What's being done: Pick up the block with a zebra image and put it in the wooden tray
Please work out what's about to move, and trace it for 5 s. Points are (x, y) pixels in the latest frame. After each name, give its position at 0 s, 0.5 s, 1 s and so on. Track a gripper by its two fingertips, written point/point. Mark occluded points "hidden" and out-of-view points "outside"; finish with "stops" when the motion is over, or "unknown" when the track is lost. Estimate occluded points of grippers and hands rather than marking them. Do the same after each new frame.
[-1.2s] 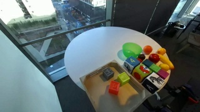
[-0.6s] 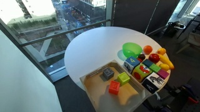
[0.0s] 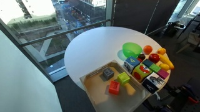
gripper: outside/(198, 52) (194, 45)/(185, 55) (181, 53)/(172, 62) (175, 57)/(166, 64) (175, 60)/(165, 68) (175, 60)/(165, 68) (172, 64)/(163, 72) (165, 68)/(156, 75) (160, 73)/(152, 79) (157, 76)/(150, 83) (155, 79)/(150, 82)

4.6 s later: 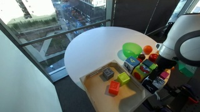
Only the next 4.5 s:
soft zebra picture block: (153, 83) (153, 84) (158, 86) (162, 87) (160, 85) (152, 84) (144, 83) (133, 88) (129, 91) (129, 91)
gripper: (157, 76)/(150, 83) (155, 79)/(151, 82) (159, 84)/(158, 85) (163, 82)/(162, 83) (161, 81)/(160, 83) (150, 80)/(149, 81) (145, 76)/(140, 80) (148, 72)/(139, 80) (156, 72)/(146, 78) (171, 64)/(162, 72)

